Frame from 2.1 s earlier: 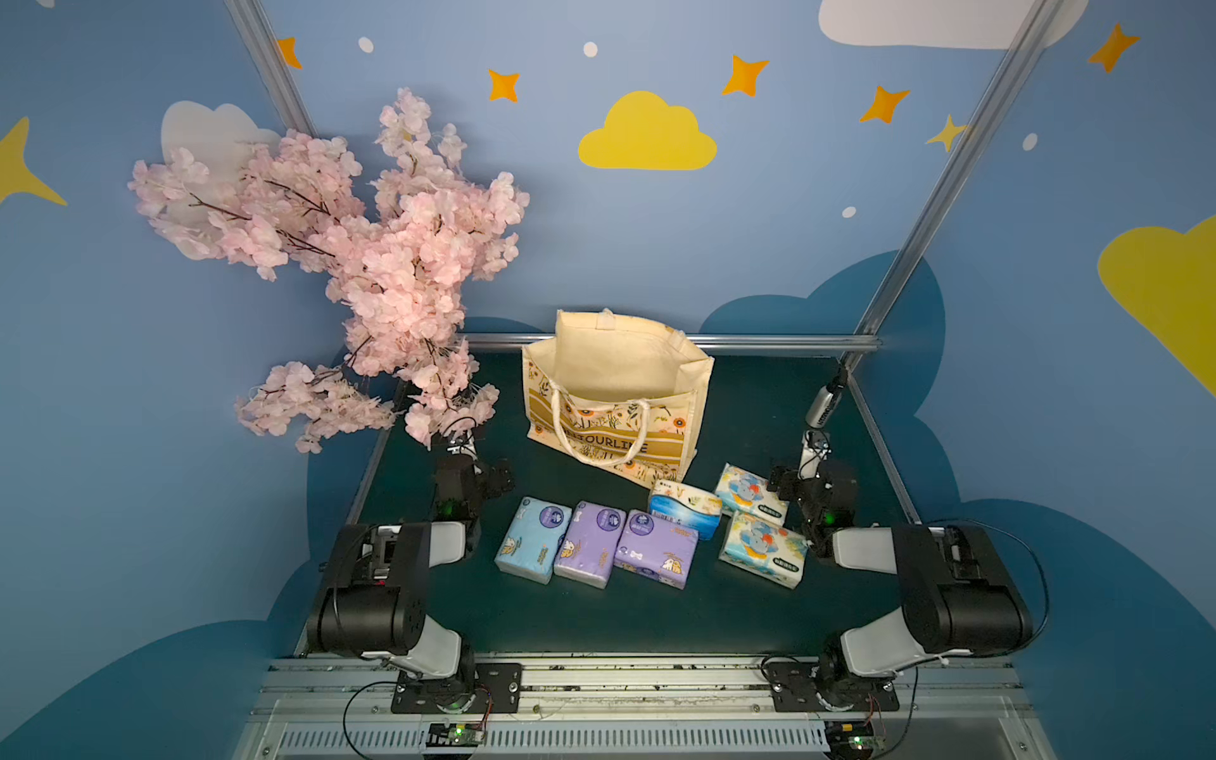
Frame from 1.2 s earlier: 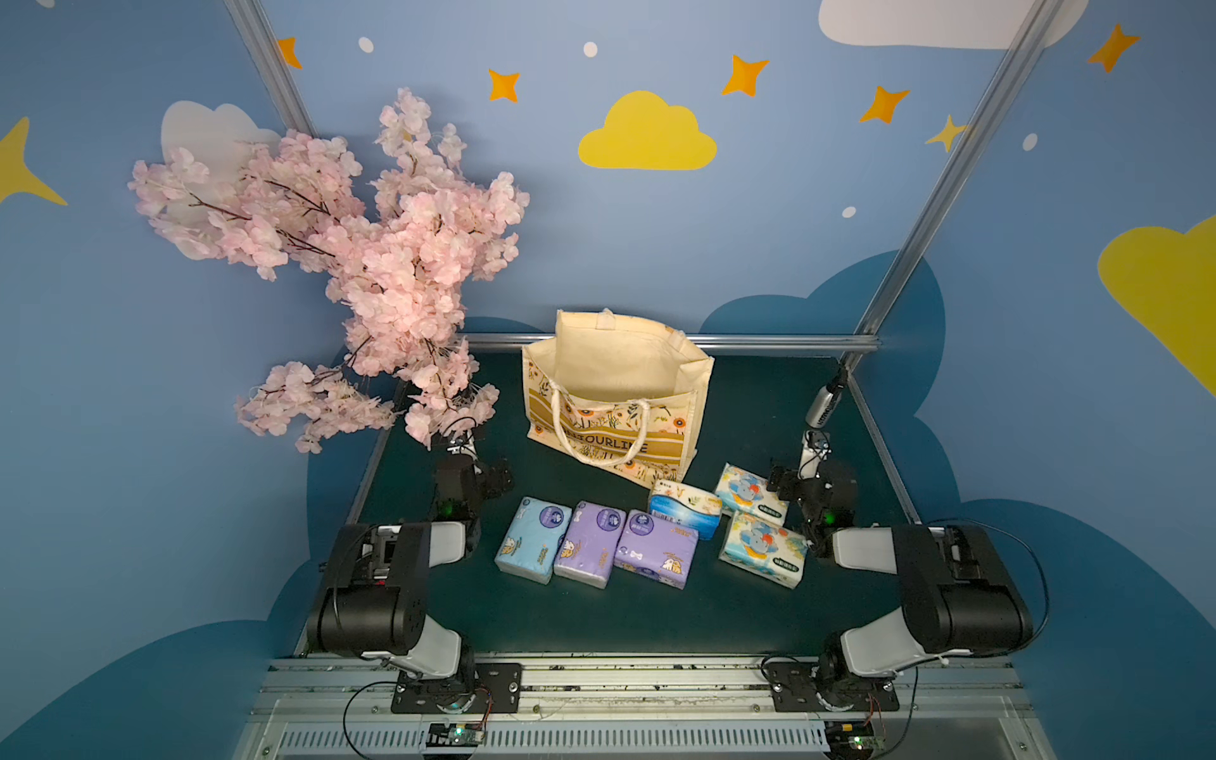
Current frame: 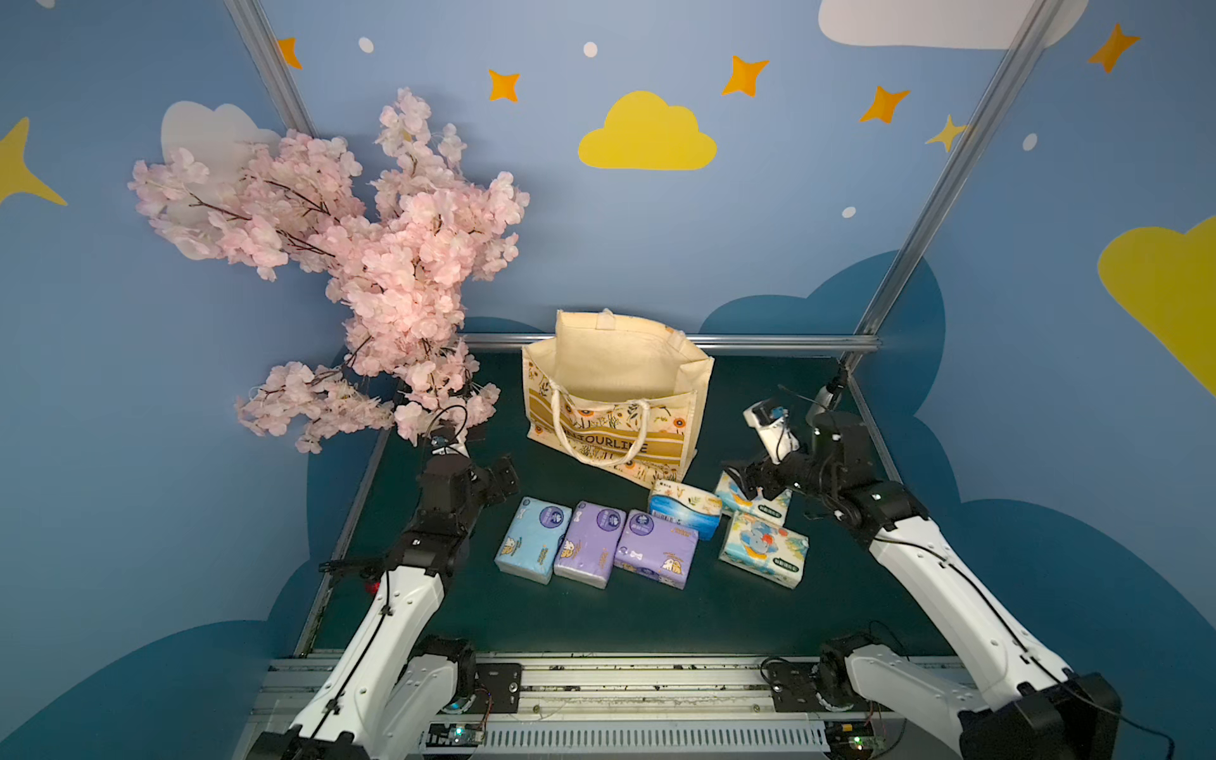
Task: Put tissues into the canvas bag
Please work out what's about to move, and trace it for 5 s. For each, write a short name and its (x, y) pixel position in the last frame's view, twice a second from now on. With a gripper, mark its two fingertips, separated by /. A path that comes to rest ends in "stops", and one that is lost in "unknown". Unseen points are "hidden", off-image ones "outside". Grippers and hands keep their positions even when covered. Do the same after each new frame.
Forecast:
blue tissue pack: (684, 507) (684, 507) (684, 507) (684, 507) (684, 507) (684, 507) (685, 507) (690, 504) (705, 485) (719, 452) (702, 383)
left gripper: (509, 460)/(517, 481) (534, 490)/(541, 517) (560, 496)/(566, 524) (568, 496)/(574, 524) (572, 492)/(576, 521) (570, 491)/(574, 519) (568, 487)/(572, 516) (566, 481)/(570, 510) (564, 474)/(568, 504) (565, 468)/(569, 499) (569, 454)/(573, 487)
right gripper: (745, 464)/(732, 481) (699, 500)/(684, 522) (699, 498)/(684, 522) (697, 498)/(682, 524) (693, 496)/(680, 522) (693, 497)/(679, 522) (692, 498)/(679, 522) (696, 495)/(684, 516) (719, 473)/(703, 494) (736, 445)/(718, 466) (719, 380)/(698, 400)

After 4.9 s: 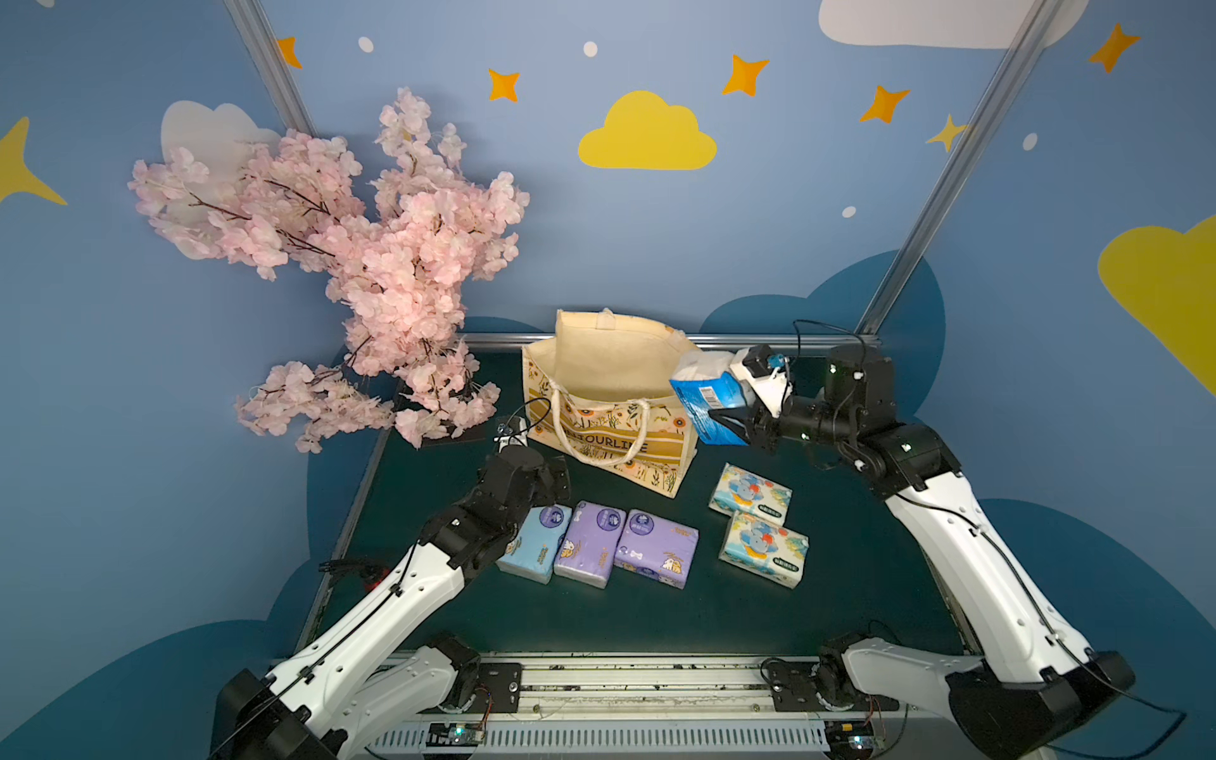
blue tissue pack: (712, 397) (661, 327) (630, 352) (630, 365) (635, 374) hidden hidden hidden hidden hidden hidden
left gripper: (566, 462)/(570, 494) (581, 426)/(585, 460) (604, 402)/(604, 438) (613, 391)/(614, 427) (611, 381)/(614, 412) (611, 378)/(615, 408) (605, 378)/(609, 410) (606, 384)/(608, 420) (642, 416)/(642, 456) (714, 464)/(708, 504) (762, 500)/(751, 534)
right gripper: (730, 393)/(709, 414) (676, 327)/(657, 342) (643, 347)/(626, 363) (641, 360)/(626, 375) (645, 371)/(631, 386) (647, 373)/(631, 392) (648, 364)/(631, 385) (666, 352)/(651, 370) (731, 390)/(719, 408) (797, 471)/(785, 494) (812, 522)/(794, 540)

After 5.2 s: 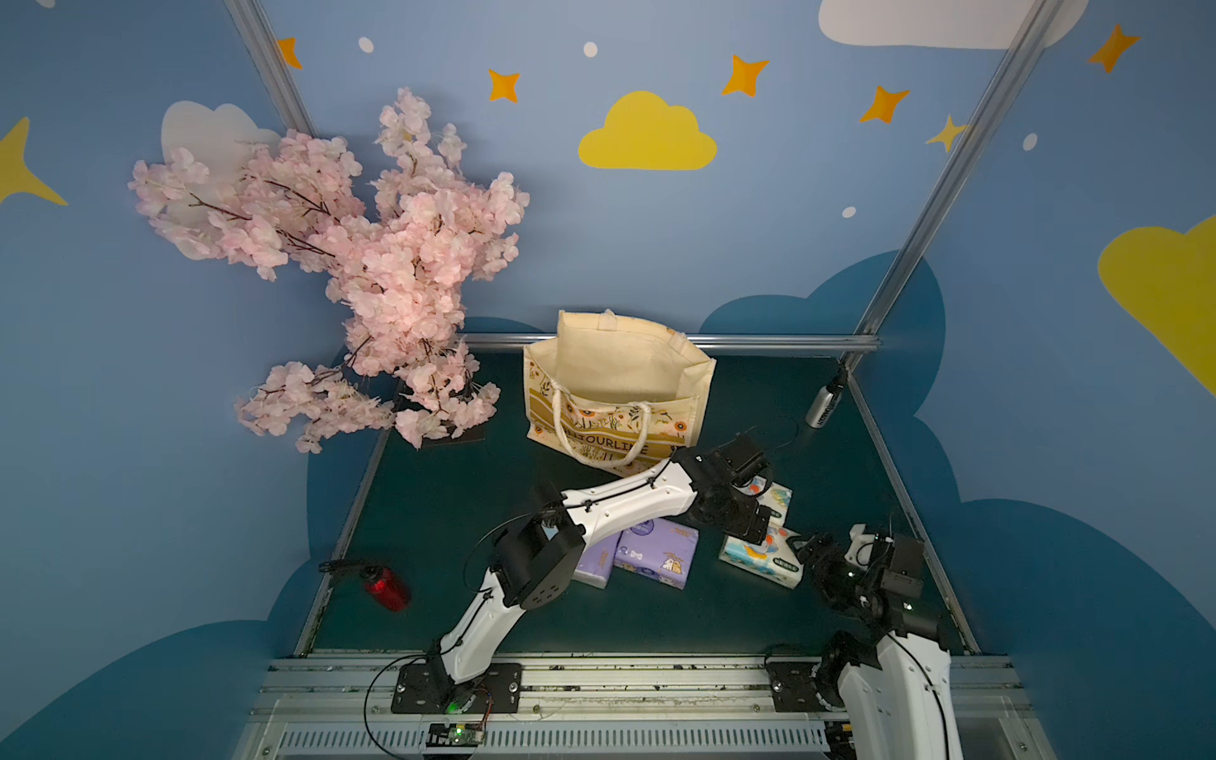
colorful patterned tissue pack: (764, 551) (764, 551) (754, 547) (745, 543) stops
left gripper: (771, 513)/(760, 543) (766, 505)/(758, 536) (758, 501)/(752, 531) (740, 494)/(732, 524) (744, 494)/(737, 524) (744, 495)/(739, 525) (739, 496)/(733, 526) (735, 495)/(727, 525) (735, 488)/(735, 515) (736, 484)/(740, 510) (736, 482)/(744, 507)
right gripper: (809, 536)/(788, 545) (800, 536)/(779, 543) (792, 530)/(770, 535) (787, 524)/(768, 530) stops

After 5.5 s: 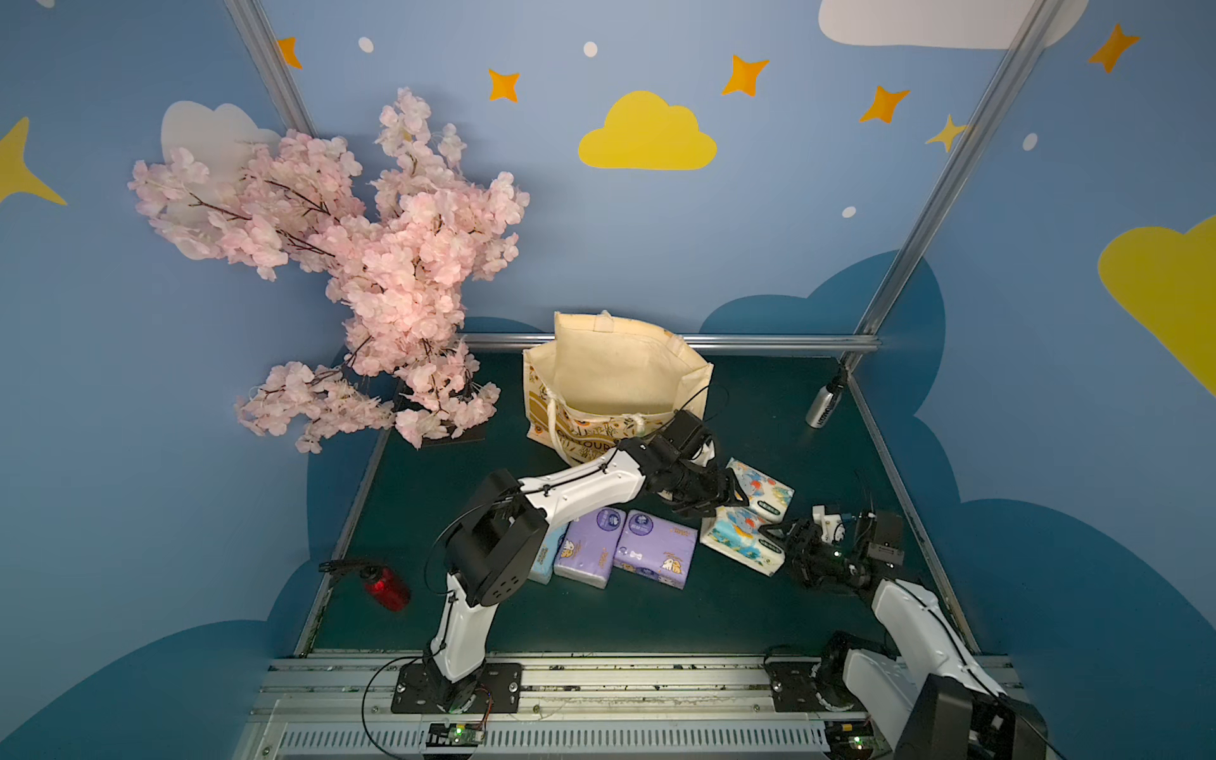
colorful patterned tissue pack: (745, 538) (743, 538) (741, 538) (739, 538) (740, 538) (741, 539) (741, 540) (741, 540) (741, 539) (744, 531) (761, 504)
left gripper: (737, 479)/(749, 503) (736, 478)/(747, 502) (735, 478)/(745, 501) (733, 477)/(743, 500) (726, 476)/(734, 500) (719, 475)/(726, 500) (713, 475)/(718, 500) (706, 477)/(710, 500) (702, 477)/(707, 499) (709, 473)/(717, 496) (722, 461)/(729, 488)
right gripper: (777, 522)/(758, 530) (780, 523)/(762, 531) (783, 524)/(766, 531) (787, 524)/(769, 532) (774, 517)/(758, 531) (761, 510)/(746, 530) (756, 522)/(739, 545) (748, 521)/(731, 544) (745, 524)/(730, 543) (754, 516)/(739, 533) (775, 493)/(760, 509)

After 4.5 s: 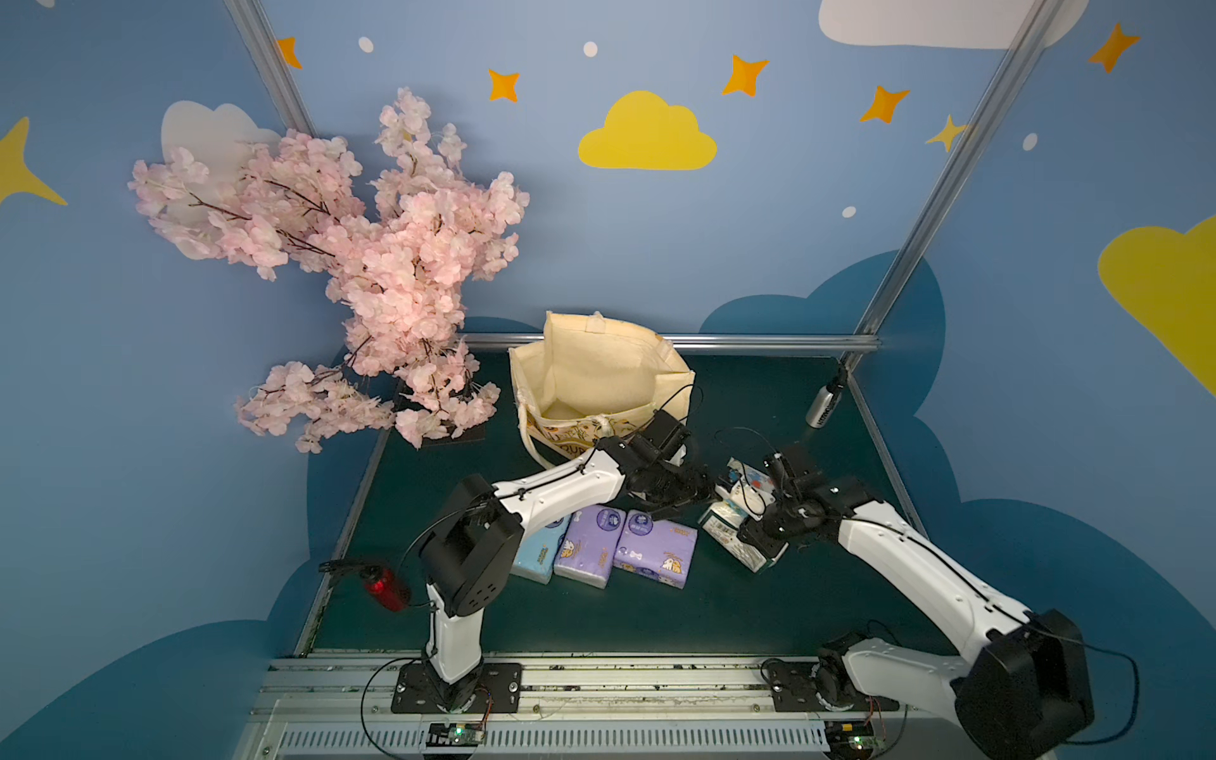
colorful patterned tissue pack: (743, 532) (760, 507) (774, 470) (735, 387) (649, 340) (606, 350) (604, 391) (590, 401) stops
left gripper: (709, 473)/(716, 496) (721, 462)/(728, 489) (734, 444)/(737, 476) (665, 406)/(667, 445) (578, 372)/(589, 406) (554, 366)/(565, 398) (559, 364)/(571, 394) (571, 360)/(584, 393) (651, 388)/(650, 426) (715, 430)/(713, 468) (735, 454)/(731, 486)
right gripper: (752, 517)/(737, 534) (774, 495)/(759, 512) (793, 462)/(776, 477) (759, 387)/(740, 396) (670, 337)/(652, 348) (620, 346)/(602, 358) (623, 365)/(604, 382) (649, 345)/(633, 359) (749, 386)/(737, 407) (807, 459)/(793, 483) (811, 498)/(792, 511)

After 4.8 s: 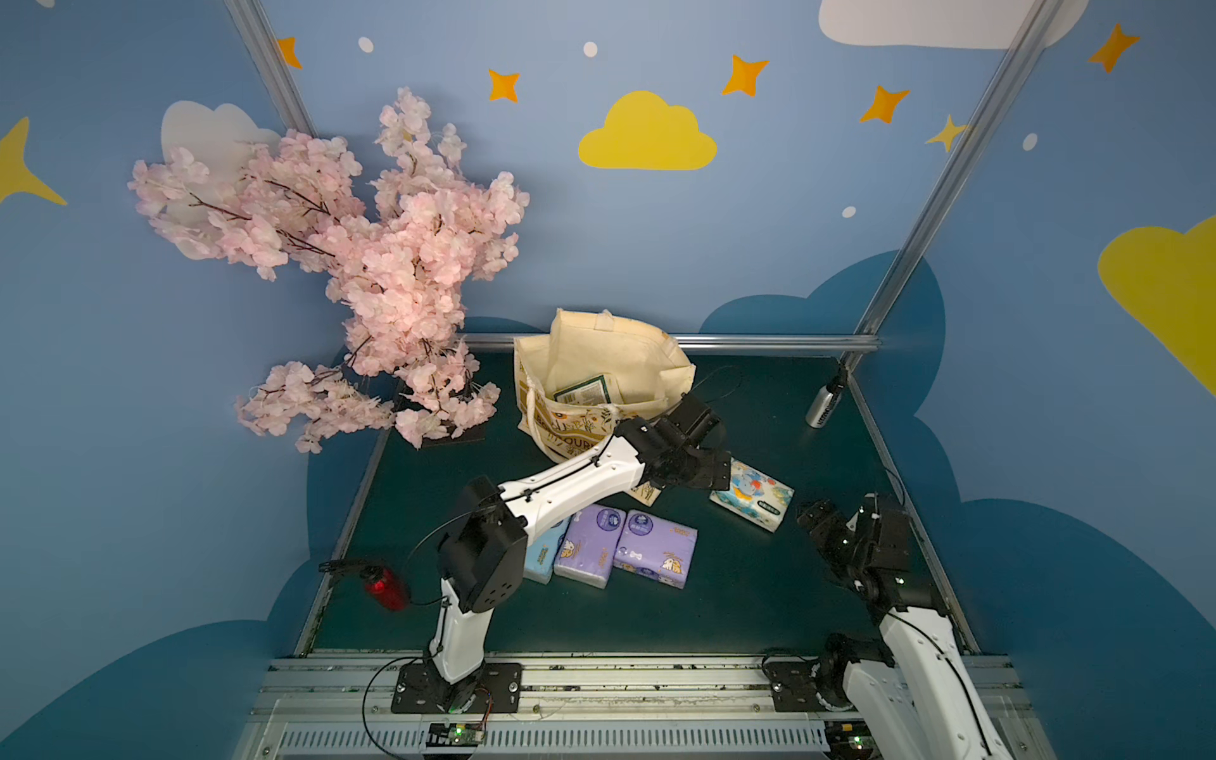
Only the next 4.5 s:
colorful patterned tissue pack: (752, 496) (752, 496) (752, 498) (751, 498) (751, 511) (752, 519) (750, 521) (748, 517) (747, 503) (749, 503)
left gripper: (732, 454)/(728, 488) (741, 454)/(737, 481) (747, 464)/(743, 488) (749, 469)/(747, 494) (746, 479)/(748, 506) (743, 471)/(742, 499) (747, 474)/(746, 502) (748, 478)/(752, 507) (745, 470)/(751, 499) (745, 467)/(752, 496)
right gripper: (815, 502)/(798, 517) (802, 490)/(781, 500) (794, 488)/(773, 498) (787, 488)/(766, 498) (791, 492)/(770, 502) (797, 497)/(776, 508) (791, 500)/(770, 510) (787, 497)/(766, 506) stops

